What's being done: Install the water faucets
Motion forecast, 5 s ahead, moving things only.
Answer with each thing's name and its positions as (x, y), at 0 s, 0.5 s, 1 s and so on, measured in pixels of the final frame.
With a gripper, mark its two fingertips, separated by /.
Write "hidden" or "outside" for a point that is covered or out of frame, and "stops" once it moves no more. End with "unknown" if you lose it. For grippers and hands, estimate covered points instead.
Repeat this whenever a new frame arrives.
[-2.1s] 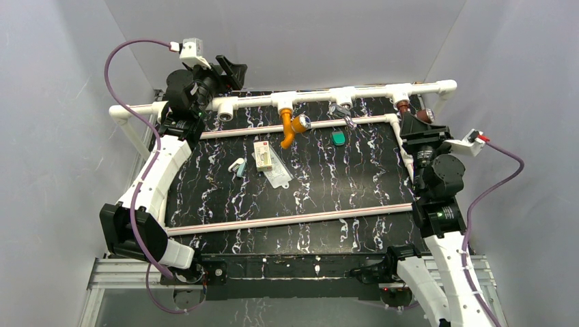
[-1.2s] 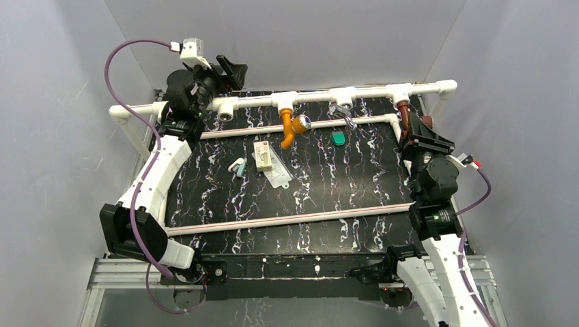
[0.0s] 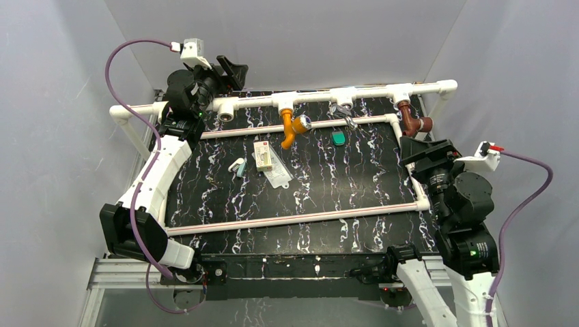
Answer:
brown faucet: (413, 122) (413, 122) (413, 122) (413, 122) (412, 121) (410, 122) (405, 123) stops
robot's right gripper: (404, 137)/(419, 150) (397, 146)/(429, 139) (405, 139)/(432, 122) (408, 125)/(426, 108) (410, 118)/(415, 113) (405, 120)/(412, 116) (401, 118)/(409, 118) (401, 116)/(405, 120) (403, 113)/(402, 118) (405, 113)/(401, 118) (412, 113)/(400, 126)

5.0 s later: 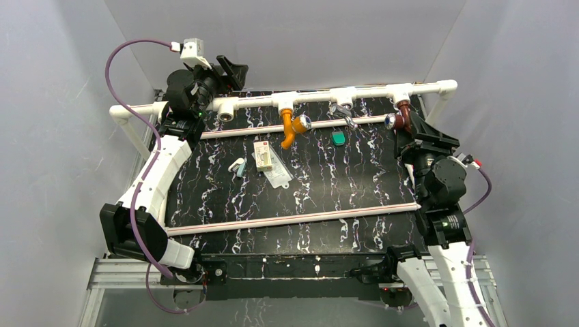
robot's right gripper: (412, 112)/(400, 125) (406, 122)/(400, 138) (399, 138)/(416, 144) (397, 148)/(425, 136) (398, 133)/(419, 116) (397, 119)/(413, 107) (399, 116)/(408, 111) (400, 114)/(409, 113) (403, 112)/(408, 116) (404, 113)/(403, 119) (407, 113)/(402, 119)

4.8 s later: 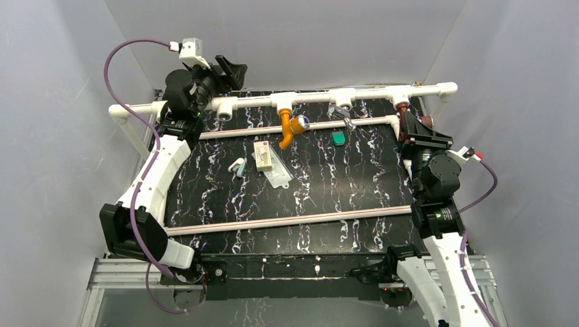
robot's right gripper: (405, 113)/(402, 119) (400, 114)/(391, 126) (396, 119)/(388, 137) (387, 141)/(396, 154) (388, 151)/(416, 147) (412, 149)/(442, 135) (414, 142)/(435, 123) (410, 125)/(424, 109) (412, 119)/(420, 111) (403, 122)/(415, 117) (401, 117)/(417, 118)

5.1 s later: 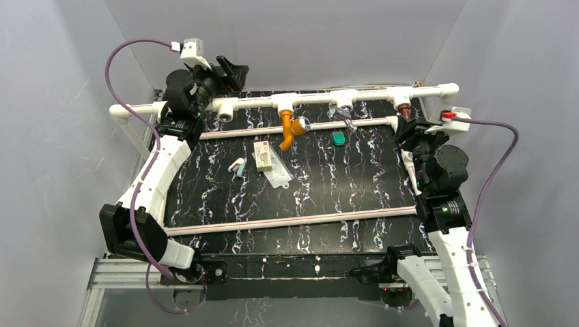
robot's right gripper: (402, 115)/(416, 117) (408, 108)/(413, 112) (397, 110)/(419, 113) (391, 127)/(421, 118) (397, 125)/(421, 119) (400, 122)/(421, 118) (405, 120)/(415, 118) (402, 119)/(415, 118) (402, 119)/(416, 118) (400, 119)/(426, 119) (402, 131)/(428, 134)

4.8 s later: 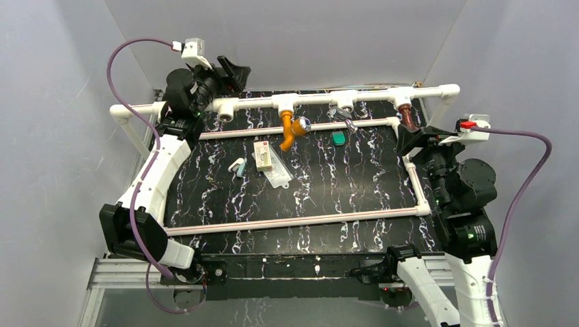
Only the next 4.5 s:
robot's left gripper: (228, 69)/(249, 68) (235, 69)/(254, 65) (235, 50)/(255, 47) (232, 58)/(249, 60) (218, 100)/(235, 109) (220, 113)/(238, 124) (229, 120)/(247, 133) stops
robot's right gripper: (401, 124)/(428, 126) (409, 142)/(435, 147) (389, 163)/(412, 169) (373, 173)/(397, 181) (374, 165)/(396, 178) (373, 165)/(397, 172) (366, 165)/(390, 167) (366, 163)/(389, 162) stops

